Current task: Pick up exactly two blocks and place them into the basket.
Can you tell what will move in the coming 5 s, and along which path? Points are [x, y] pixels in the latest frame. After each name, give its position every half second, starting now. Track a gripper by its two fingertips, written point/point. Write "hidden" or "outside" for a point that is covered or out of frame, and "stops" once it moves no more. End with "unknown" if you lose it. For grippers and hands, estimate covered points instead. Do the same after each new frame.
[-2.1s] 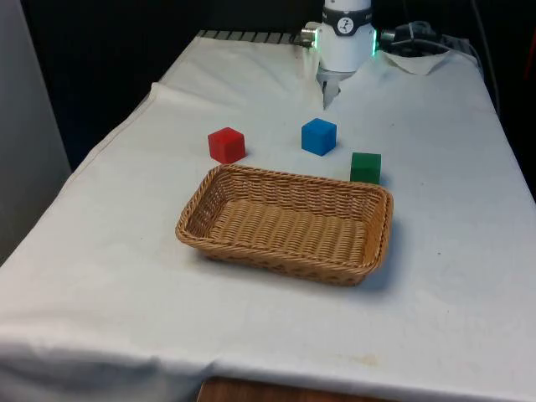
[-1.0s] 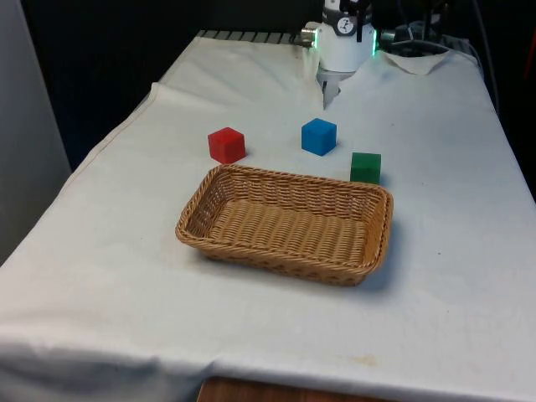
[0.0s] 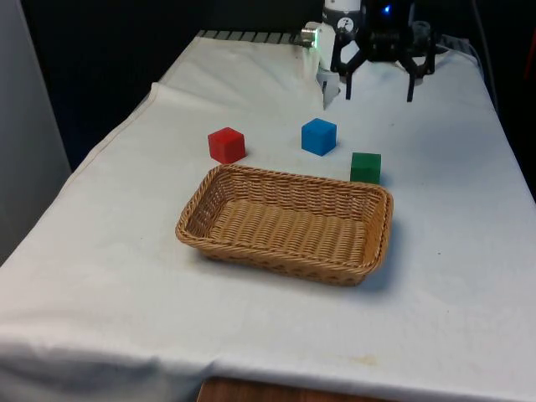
green block: [365, 169] [365, 169] [365, 169] [365, 169] [365, 169] [364, 169] [360, 168] [360, 163] [356, 150] [351, 139] [336, 168]
black two-finger gripper: [348, 99]/[410, 101] [347, 128]/[405, 131] [335, 148]/[391, 152] [334, 157]/[389, 161] [332, 164]/[388, 168] [334, 165]/[386, 169] [343, 169]/[377, 172] [343, 161]/[378, 165] [338, 148]/[374, 151] [332, 137]/[370, 140] [316, 165]/[356, 169]

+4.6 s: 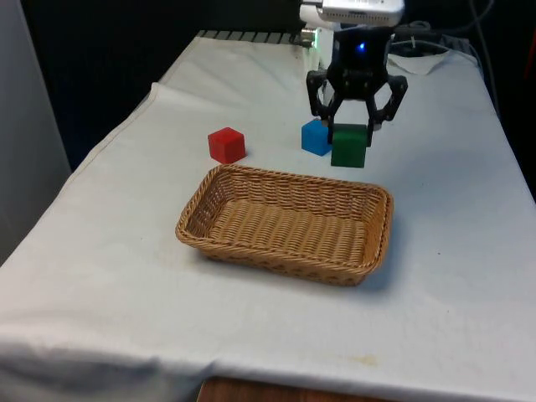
green block: [349, 146] [332, 173] [325, 195] [322, 213] [322, 220] stops
black two-finger gripper: [329, 143]/[368, 146] [312, 170]/[352, 174] [302, 184]/[349, 189] [295, 190]/[355, 195] [292, 172]/[358, 178] [291, 145]/[355, 150] [291, 131]/[352, 136] [289, 130]/[347, 135] [288, 121]/[344, 124] [288, 104]/[343, 106] [288, 101]/[340, 102]

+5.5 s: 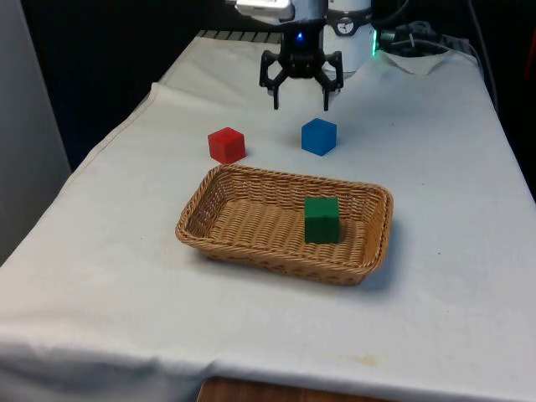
blue block: [319, 137] [319, 137] [319, 137] [320, 137] [323, 137] [328, 136] [329, 128] [326, 121] [323, 119] [331, 115] [339, 117]
black two-finger gripper: [276, 109]/[326, 110] [279, 118]/[327, 118] [290, 124]/[338, 123] [301, 131]/[349, 130] [306, 135]/[351, 134] [313, 139]/[344, 138] [314, 131]/[345, 130] [311, 124]/[343, 121] [307, 122]/[340, 119] [314, 119]/[348, 116] [321, 121]/[357, 117]

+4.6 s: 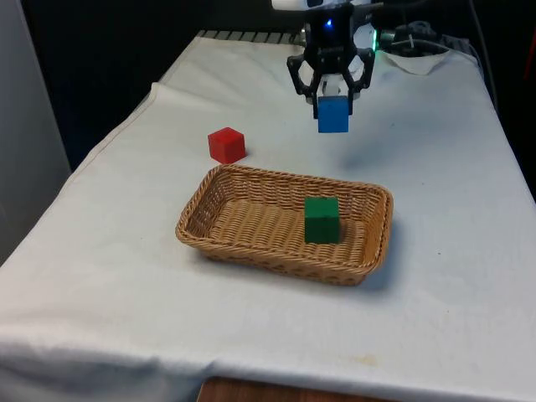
blue block: [333, 114] [341, 117] [353, 126] [349, 134] [335, 142] [312, 157] [286, 173] [264, 189] [261, 203] stops
black two-finger gripper: [316, 118]/[350, 115] [322, 121]/[359, 118] [334, 130]/[372, 126] [331, 138]/[368, 135] [317, 146]/[355, 144] [293, 160]/[331, 159] [267, 175]/[305, 176] [245, 188]/[285, 191] [238, 191]/[292, 196] [239, 181]/[300, 185] [253, 151]/[315, 153]

